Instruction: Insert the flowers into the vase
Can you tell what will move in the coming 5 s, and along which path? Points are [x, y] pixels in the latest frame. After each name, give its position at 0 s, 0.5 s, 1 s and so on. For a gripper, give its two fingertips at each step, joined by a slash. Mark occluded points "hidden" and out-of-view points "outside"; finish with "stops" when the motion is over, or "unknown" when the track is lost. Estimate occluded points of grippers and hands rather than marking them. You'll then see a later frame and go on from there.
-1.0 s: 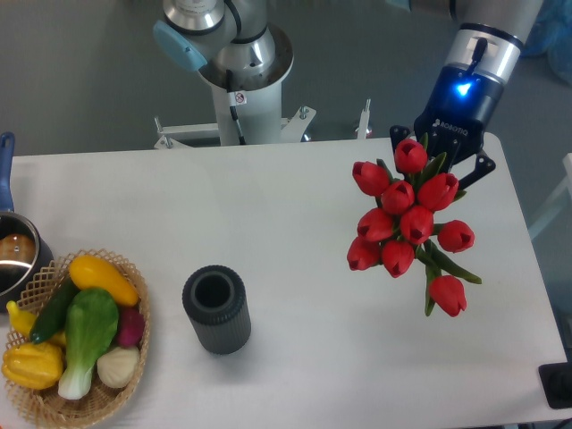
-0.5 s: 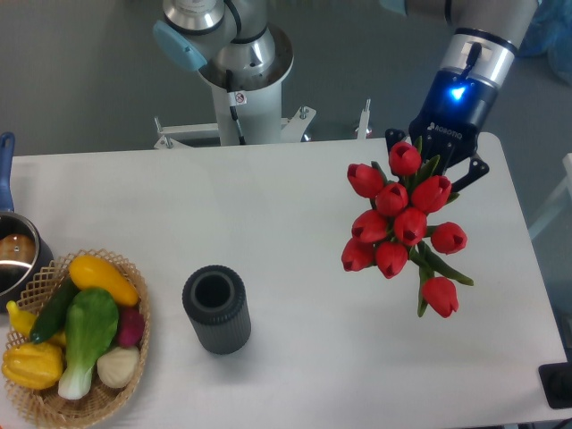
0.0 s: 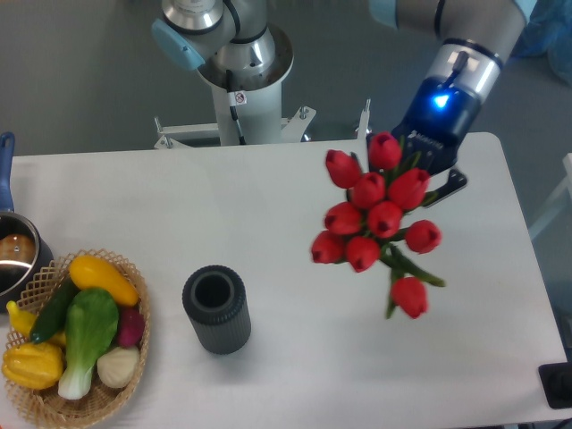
red tulip bouquet: [379, 221] [299, 218] [259, 216] [211, 220] [183, 223] [181, 230] [186, 240] [195, 249] [206, 259] [217, 262] [218, 263]
gripper: [389, 230]/[372, 221] [315, 246]/[300, 235] [276, 247]/[265, 236] [212, 257]/[204, 246] [191, 261]/[184, 251] [190, 264]/[183, 254] [192, 269]/[185, 259] [194, 276]/[188, 266] [208, 285]/[201, 274] [221, 283]/[214, 274] [217, 284]/[210, 274]

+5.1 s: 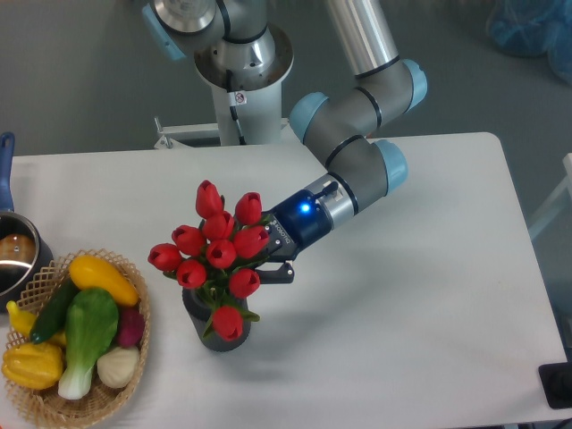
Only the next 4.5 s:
red tulip bouquet: [217, 264] [217, 267] [211, 270] [208, 277] [211, 285] stops
gripper: [217, 284]/[210, 274] [219, 288]/[211, 278] [221, 293]/[211, 278] [223, 295]/[209, 274] [230, 300]/[207, 267] [240, 304]/[208, 259] [241, 304]/[209, 259] [259, 299]/[227, 257] [318, 270]/[280, 234] [443, 204]/[393, 184]

